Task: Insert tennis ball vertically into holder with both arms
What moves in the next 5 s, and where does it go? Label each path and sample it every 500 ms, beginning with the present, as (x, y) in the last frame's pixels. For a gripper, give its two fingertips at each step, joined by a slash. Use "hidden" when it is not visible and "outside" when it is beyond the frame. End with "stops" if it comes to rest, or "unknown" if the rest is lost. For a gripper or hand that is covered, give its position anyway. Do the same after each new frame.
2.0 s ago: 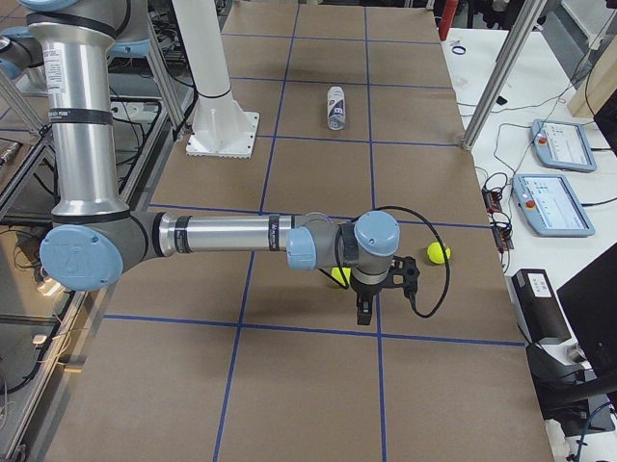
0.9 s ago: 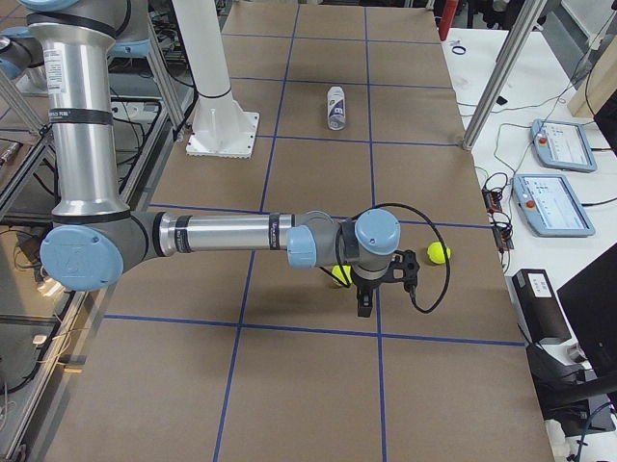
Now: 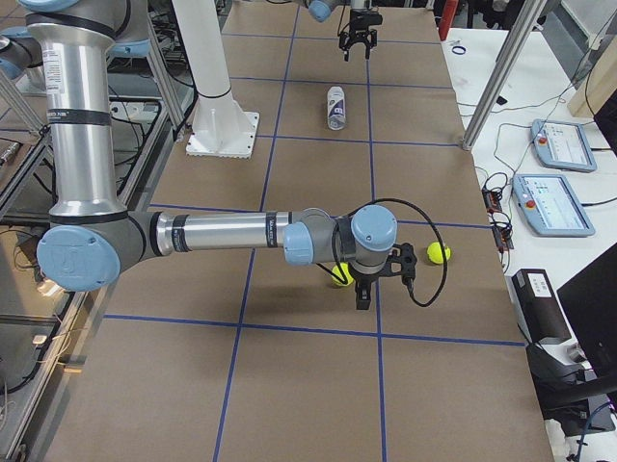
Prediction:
robot's left gripper: (367, 56)/(348, 58) (357, 86)/(336, 89) (350, 105)/(329, 108) (351, 115)/(330, 117) (349, 118)/(328, 120) (346, 119)/(326, 121) (346, 120)/(325, 122) (345, 122)/(325, 124) (344, 123)/(326, 124) (347, 118)/(330, 120) (352, 105)/(335, 111)

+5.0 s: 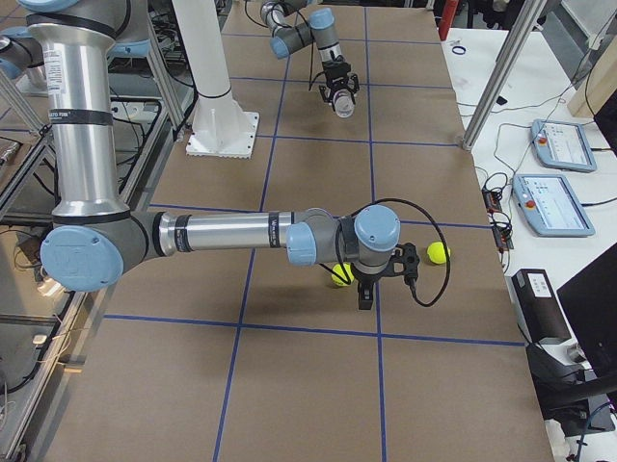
clear tennis ball can with white label: (341, 96) (347, 95) (353, 93) (359, 92) (361, 96) (358, 100) stops
robot's left gripper: (352, 106)/(334, 112) (364, 83)/(349, 91) (367, 59)/(352, 64) (371, 65)/(358, 70) (371, 72)/(359, 77) (369, 75)/(357, 80) (367, 77)/(354, 83) (368, 74)/(352, 81) (370, 58)/(353, 65) (367, 46)/(354, 54) (348, 65)/(336, 72)

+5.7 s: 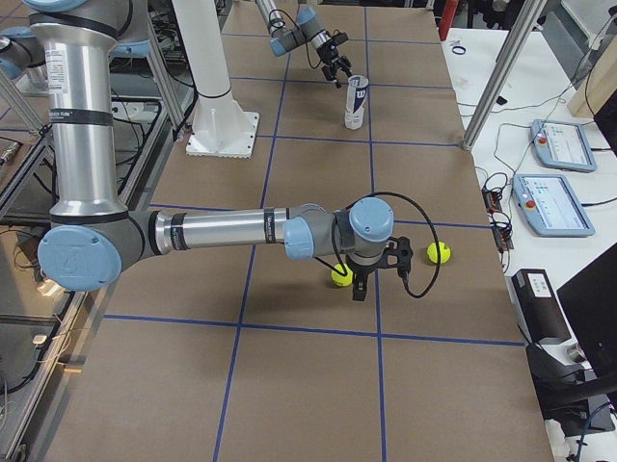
yellow tennis ball: (342, 275) (342, 275) (342, 275) (342, 275) (342, 275) (342, 275) (341, 275) (347, 261) (361, 228) (377, 186) hidden
robot's left gripper: (351, 81)/(339, 88) (351, 87)/(340, 96) (351, 88)/(340, 97) (351, 89)/(340, 98) (351, 90)/(340, 99) (351, 90)/(340, 99) (351, 90)/(340, 99) (351, 90)/(340, 99) (352, 91)/(340, 101) (354, 99)/(343, 109) (354, 104)/(343, 114)
robot's right gripper: (358, 261)/(357, 294) (352, 249)/(352, 278) (349, 247)/(353, 273) (347, 255)/(352, 280) (346, 260)/(351, 285) (343, 262)/(348, 287) (341, 265)/(346, 287) (344, 259)/(348, 277) (361, 224)/(365, 243) (380, 179)/(380, 198) (379, 156)/(379, 174)

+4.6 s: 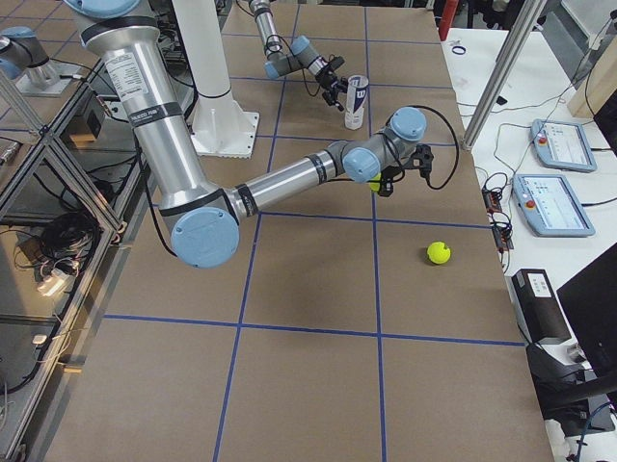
yellow tennis ball: (379, 182) hidden hidden hidden hidden hidden hidden (370, 67) (369, 71) (368, 76) (366, 82)
robot's left gripper: (354, 101)/(343, 111) (354, 104)/(343, 114) (355, 104)/(344, 115) (357, 106)/(347, 117) (360, 106)/(350, 117) (362, 110)/(353, 121) (363, 110)/(354, 121) stops
robot's right gripper: (380, 175)/(381, 194) (379, 153)/(378, 171) (372, 127)/(370, 144) (367, 105)/(365, 123) (360, 84)/(357, 101) (357, 76)/(355, 93) (361, 66)/(359, 82) (371, 61)/(368, 76) (372, 64)/(369, 79) (367, 67)/(365, 82) (367, 68)/(365, 83)

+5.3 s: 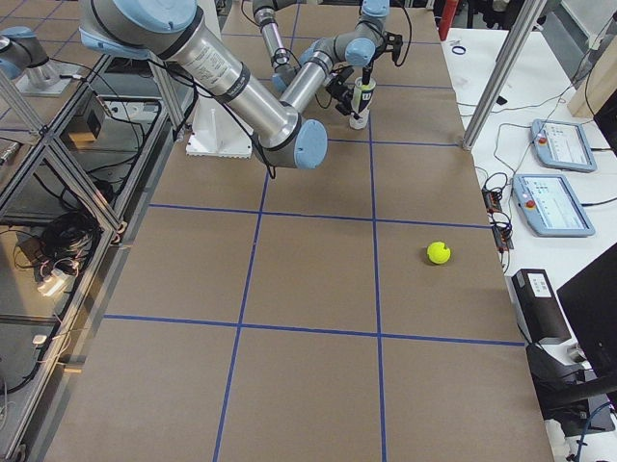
yellow tennis ball: (365, 85) (363, 104) (361, 117) hidden hidden (362, 115) (362, 115) (362, 115) hidden hidden hidden
yellow tennis ball: (439, 252) (439, 252) (439, 252) (439, 252) (439, 252) (439, 252) (439, 252) (439, 252) (441, 223) (444, 189) (446, 155)
robot's right gripper: (368, 65)/(365, 85) (370, 63)/(366, 83) (398, 78)/(397, 99) (425, 135)/(430, 156) (435, 201)/(450, 220) (437, 228)/(453, 247) (429, 238)/(444, 256) (427, 245)/(443, 262) (430, 244)/(444, 259) (444, 227)/(455, 239) (442, 151)/(448, 165)

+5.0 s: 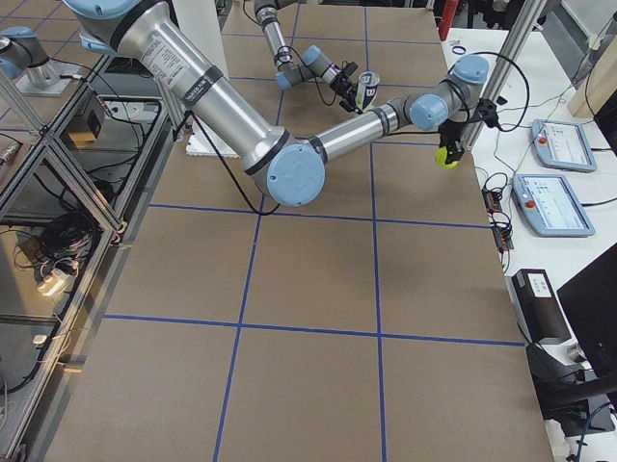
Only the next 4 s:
yellow tennis ball: (447, 157) (410, 104) (380, 68) (373, 72) (368, 84) (365, 103) (363, 106) stops
robot's right gripper: (443, 154)/(449, 168) (405, 78)/(405, 92) (378, 60)/(376, 74) (369, 65)/(367, 78) (369, 63)/(367, 78) stops

